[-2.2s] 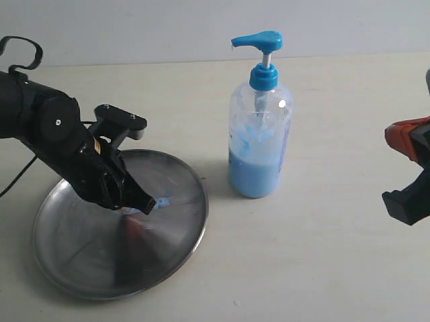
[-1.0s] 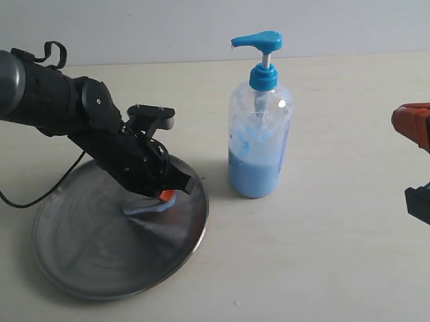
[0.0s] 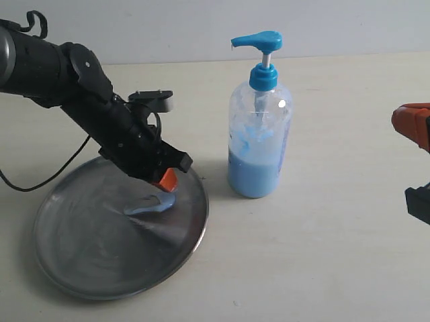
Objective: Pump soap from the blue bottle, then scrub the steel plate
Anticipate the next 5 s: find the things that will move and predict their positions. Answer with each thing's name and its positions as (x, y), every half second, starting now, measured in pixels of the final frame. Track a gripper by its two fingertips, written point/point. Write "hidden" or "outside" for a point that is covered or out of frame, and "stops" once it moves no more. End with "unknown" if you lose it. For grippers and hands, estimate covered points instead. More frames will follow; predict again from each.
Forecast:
robot's left gripper: (176, 189)/(177, 189) (168, 197)/(169, 197) (142, 203)/(143, 203) (159, 205)/(159, 206) (169, 210)/(170, 210) (141, 195)/(141, 195) (132, 202)/(132, 202) (176, 209)/(176, 209) (150, 197)/(151, 197) (135, 187)/(136, 187) (154, 210)/(155, 210)

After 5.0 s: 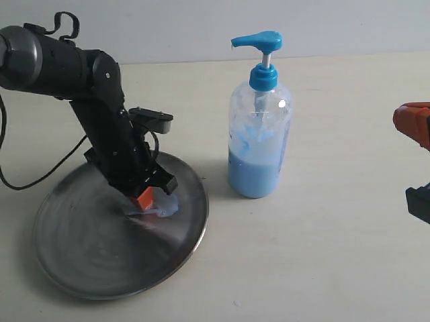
robot's left gripper: (149, 209)/(150, 209) (175, 204)/(175, 204) (146, 186)/(146, 187) (141, 187)/(142, 187) (160, 201)/(161, 201) (175, 210)/(176, 210) (140, 185)/(141, 185) (124, 185)/(125, 186) (132, 197)/(133, 197) (171, 209)/(171, 209) (178, 207)/(179, 208)

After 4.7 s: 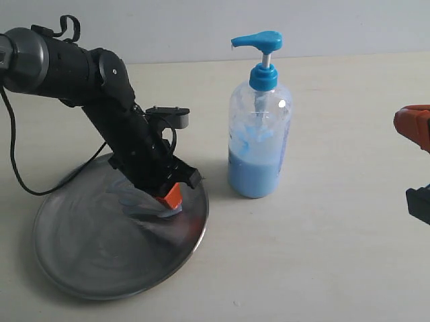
robot's left gripper: (180, 208)/(180, 208) (176, 210)/(177, 211) (152, 191)/(152, 192) (152, 163)/(152, 163) (147, 155)/(148, 155) (123, 136)/(124, 136) (83, 98)/(83, 99) (9, 53)/(10, 53) outside outside outside

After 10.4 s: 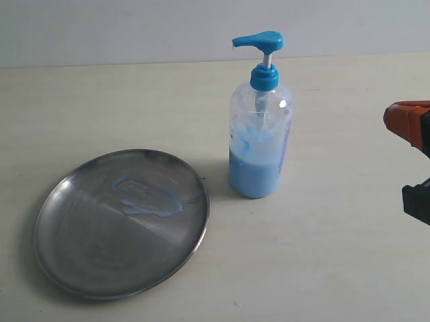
robot's right gripper: (386, 116)/(387, 116) outside outside outside outside outside outside outside stops

